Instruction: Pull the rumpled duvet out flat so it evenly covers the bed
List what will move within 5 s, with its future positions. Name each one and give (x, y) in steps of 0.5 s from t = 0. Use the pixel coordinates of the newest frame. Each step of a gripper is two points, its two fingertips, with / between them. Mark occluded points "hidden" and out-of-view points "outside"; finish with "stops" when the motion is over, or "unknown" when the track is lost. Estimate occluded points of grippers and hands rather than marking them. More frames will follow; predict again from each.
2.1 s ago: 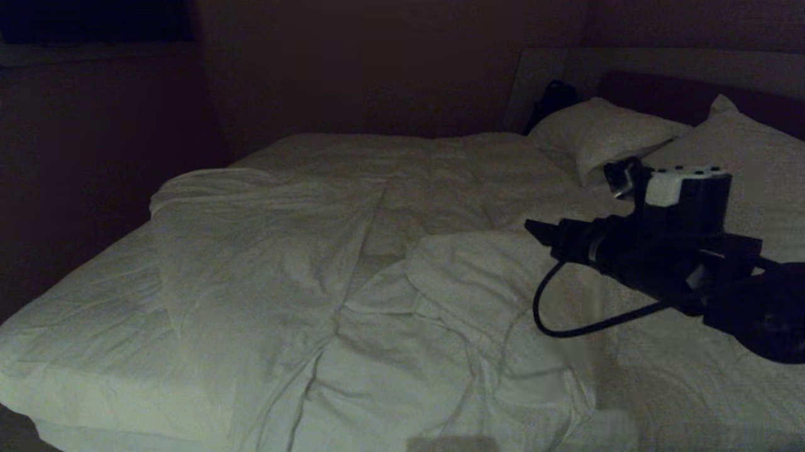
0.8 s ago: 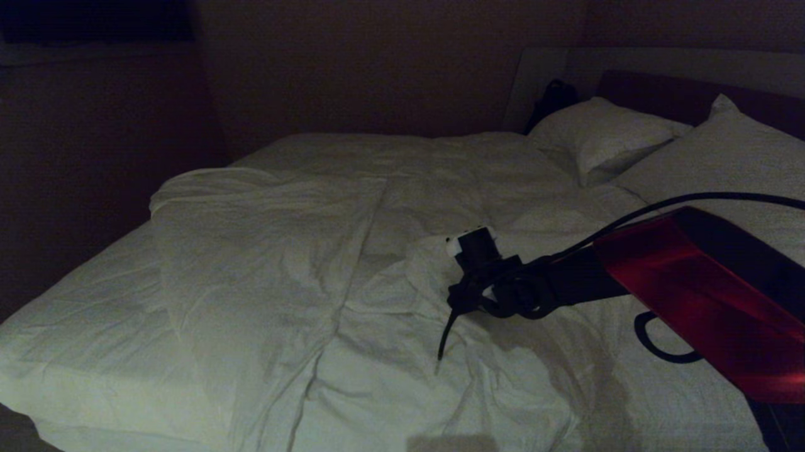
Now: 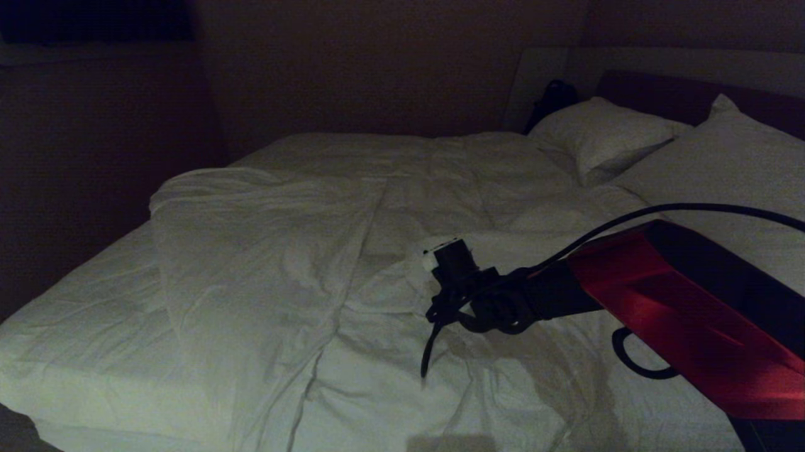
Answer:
white duvet: (400, 284) (400, 284) (400, 284) (401, 284) (403, 284) (404, 284) (404, 284) (407, 284) (410, 285) (414, 286) (418, 287)
robot's right gripper: (441, 299)/(469, 288) (427, 308)/(466, 288) (425, 318)/(465, 294) (441, 308)/(480, 284) (455, 288)/(496, 267) (465, 282)/(507, 262) (468, 285)/(509, 266) (492, 275)/(507, 268) (527, 274)/(528, 274) (580, 301)/(580, 301) (625, 352)/(626, 352)

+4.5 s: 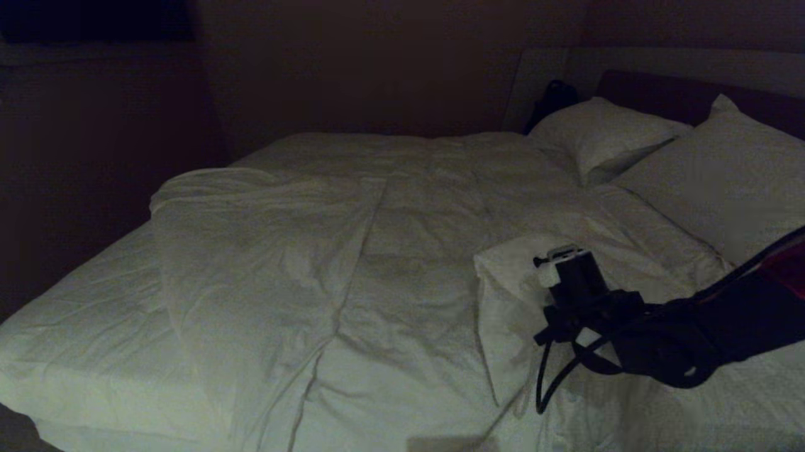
robot's right gripper: (577, 300)/(578, 300) (624, 351)/(625, 351) (605, 355)/(642, 355) (601, 335)/(666, 337) (595, 322)/(675, 320) (588, 293)/(666, 297) (600, 266)/(626, 271) (615, 260)/(615, 260) (643, 313)/(644, 313) (667, 328)/(667, 328) (626, 333)/(627, 333)

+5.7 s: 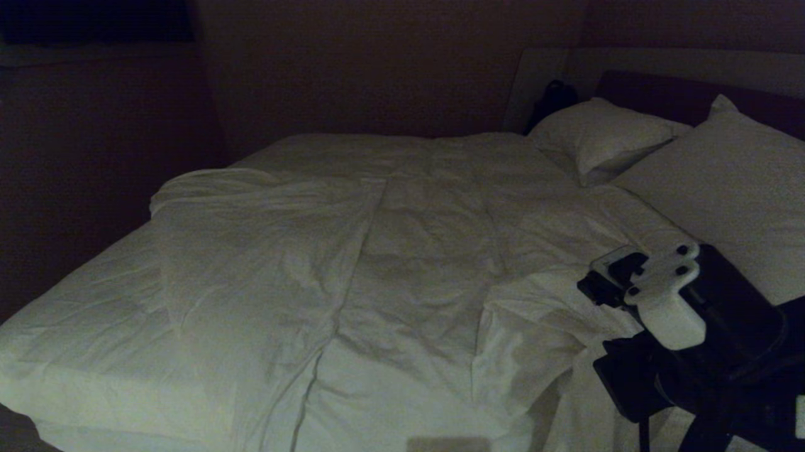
white duvet: (425, 290) (425, 290) (425, 290) (425, 290) (425, 290) (425, 290) (425, 290) (426, 290) (429, 291) (434, 292) (447, 295)
robot's right gripper: (599, 341)/(600, 341) (570, 358)/(611, 335) (548, 360)/(606, 325) (547, 344)/(609, 308) (556, 340)/(620, 301) (564, 337)/(629, 299) (569, 339)/(630, 304) (594, 324)/(605, 318) (608, 323)/(609, 322) (679, 334)/(680, 334) (787, 366)/(788, 365)

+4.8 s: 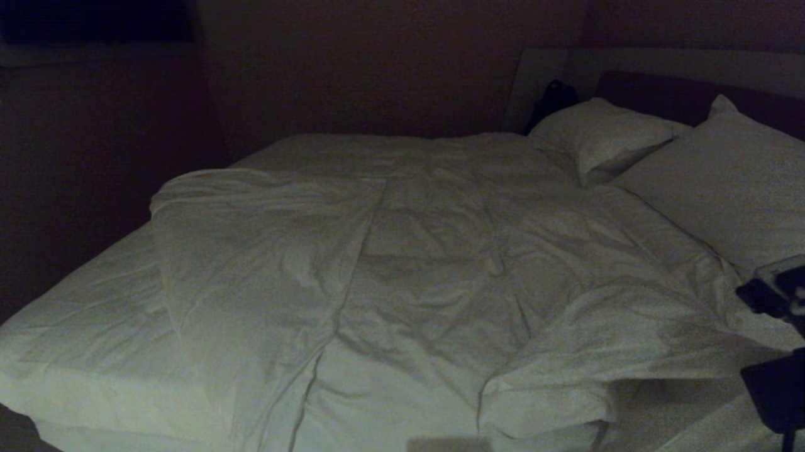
robot's right gripper: (751, 351)/(752, 351) outside outside outside outside outside outside outside outside (723, 438)/(723, 438) (615, 315)/(615, 316)

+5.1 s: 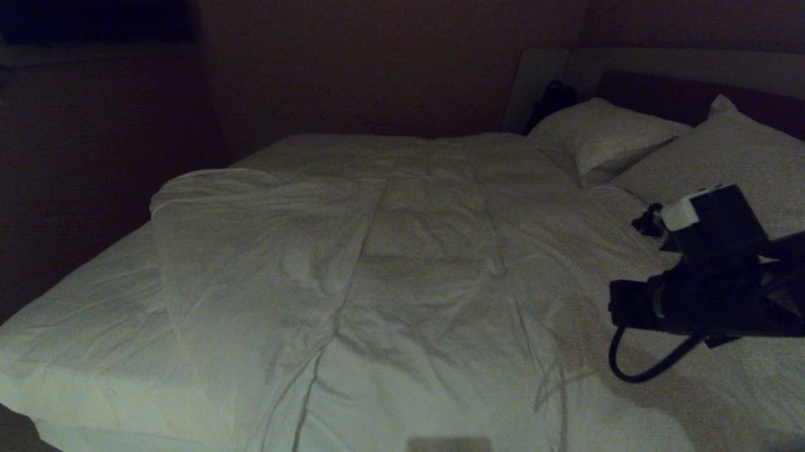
robot's right gripper: (605, 306)/(605, 306) (577, 307)/(578, 307) (635, 302)/(635, 302) (593, 324)/(593, 324) (562, 333)/(572, 331) (546, 346)/(583, 335) (543, 354)/(591, 339) (536, 361)/(589, 345) (531, 366)/(584, 350) (538, 371)/(573, 360) (555, 365)/(555, 365)

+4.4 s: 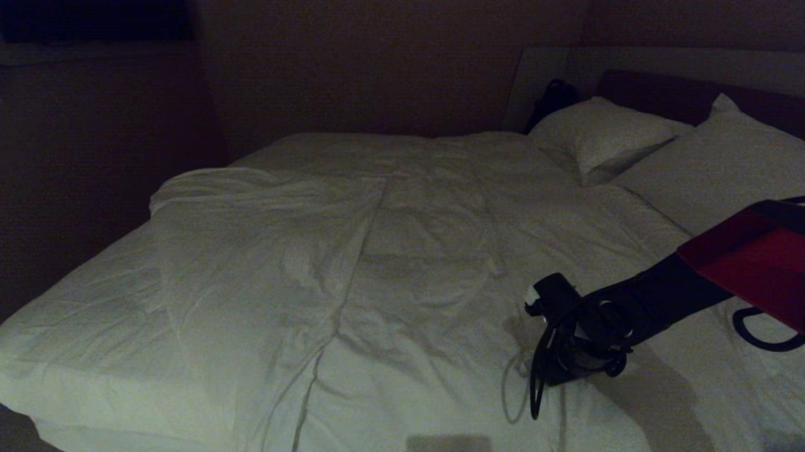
robot's right gripper: (534, 372)/(577, 359) (555, 365)/(555, 365) (555, 364)/(555, 364) (555, 366)/(555, 366) (554, 364)/(554, 364) (547, 369)/(547, 369) (545, 374)/(545, 373) (538, 359)/(538, 358) (562, 303)/(562, 303) (624, 252)/(624, 252) (649, 241)/(650, 241)

